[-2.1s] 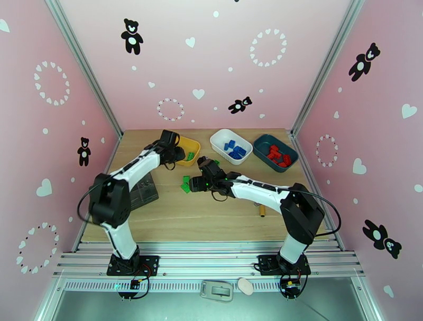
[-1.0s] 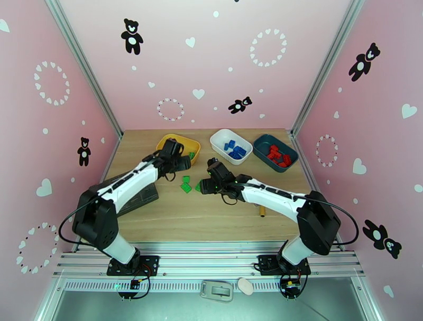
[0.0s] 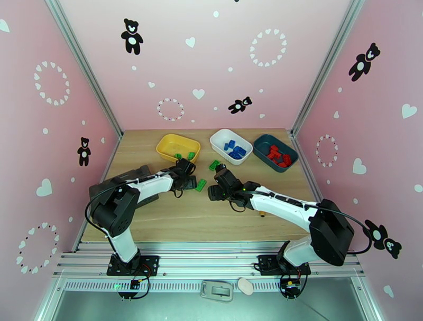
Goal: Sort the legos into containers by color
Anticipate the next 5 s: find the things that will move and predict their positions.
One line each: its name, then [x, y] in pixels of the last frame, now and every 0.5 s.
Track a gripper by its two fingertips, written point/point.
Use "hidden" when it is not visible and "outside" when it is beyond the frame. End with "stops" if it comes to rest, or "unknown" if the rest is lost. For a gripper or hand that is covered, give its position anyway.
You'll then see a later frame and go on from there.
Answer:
left gripper: [182, 182]/[193, 184] [186, 184]/[196, 186] [188, 184]/[197, 186] [185, 180]/[194, 182] [183, 177]/[191, 179] [183, 178]/[190, 179] [181, 171]/[188, 173] [177, 154]/[184, 155] [180, 152]/[190, 153] [190, 156]/[201, 158] [201, 160]/[211, 163]
right gripper: [210, 195]/[212, 188] [210, 195]/[212, 188] [210, 195]/[212, 188] [211, 195]/[212, 187] [211, 194]/[213, 187] [210, 190]/[212, 183] [209, 178]/[212, 170] [203, 174]/[205, 166] [202, 180]/[204, 172] [213, 183]/[215, 175] [223, 187]/[225, 179]

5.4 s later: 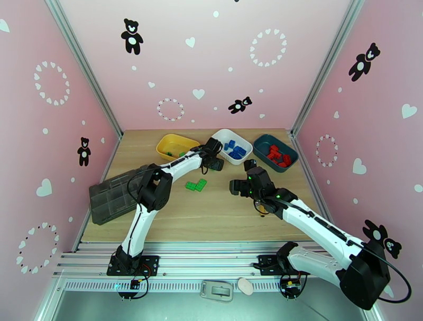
long green lego brick: [201, 185] [201, 185] [201, 185] [201, 185] [201, 185] [201, 185] [201, 185] [201, 185] [201, 186] [202, 188] [196, 171]
green lego brick: [215, 165] hidden hidden hidden hidden [185, 157] hidden [184, 157] [184, 157] [184, 157] hidden
left gripper: [210, 164]/[219, 166] [210, 165]/[218, 168] [208, 164]/[214, 167] [202, 156]/[208, 158] [191, 155]/[197, 157] [183, 156]/[191, 157] [189, 164]/[201, 166] [196, 178]/[207, 181] [197, 182]/[206, 184] [198, 186]/[205, 188] [193, 169]/[199, 171]
right gripper: [231, 190]/[234, 182] [232, 190]/[234, 182] [229, 188]/[231, 180] [219, 181]/[221, 173] [210, 180]/[212, 172] [204, 180]/[206, 172] [212, 186]/[214, 178] [221, 193]/[223, 185] [222, 195]/[224, 187] [222, 196]/[224, 188] [210, 185]/[212, 177]

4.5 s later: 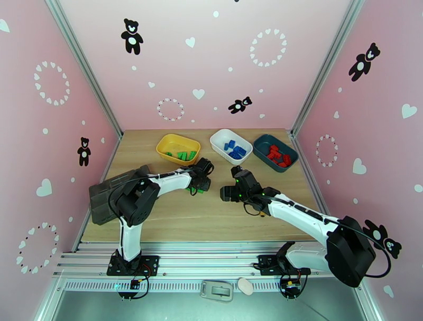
long green lego brick: [202, 188] [196, 171] [192, 159] [192, 154] [193, 153] [193, 153] [193, 153] [193, 153] [193, 153] hidden hidden
left gripper: [198, 186]/[205, 188] [193, 169]/[199, 171] [186, 156]/[194, 158] [179, 150]/[190, 151] [179, 157]/[189, 158] [184, 182]/[195, 184] [188, 189]/[199, 192] [188, 189]/[198, 192] [188, 189]/[197, 192] [185, 167]/[193, 169] [182, 156]/[192, 158]
right gripper: [222, 196]/[224, 188] [210, 185]/[212, 177] [202, 177]/[204, 169] [201, 175]/[203, 167] [207, 180]/[209, 172] [215, 187]/[217, 179] stops

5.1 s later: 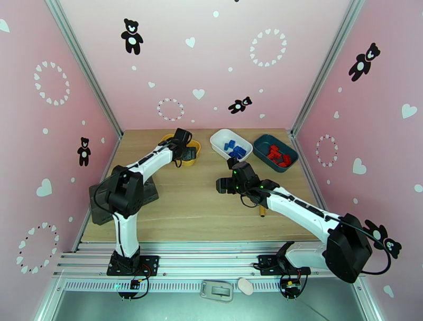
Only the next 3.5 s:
left gripper: [182, 155]/[192, 157] [168, 165]/[184, 166] [146, 151]/[170, 150] [132, 137]/[160, 134] [127, 161]/[153, 155] [125, 176]/[150, 170] stops
right gripper: [218, 189]/[220, 181] [228, 178]/[236, 173] [244, 164]/[267, 163] [252, 160]/[282, 161] [258, 168]/[287, 168] [257, 175]/[285, 175] stops

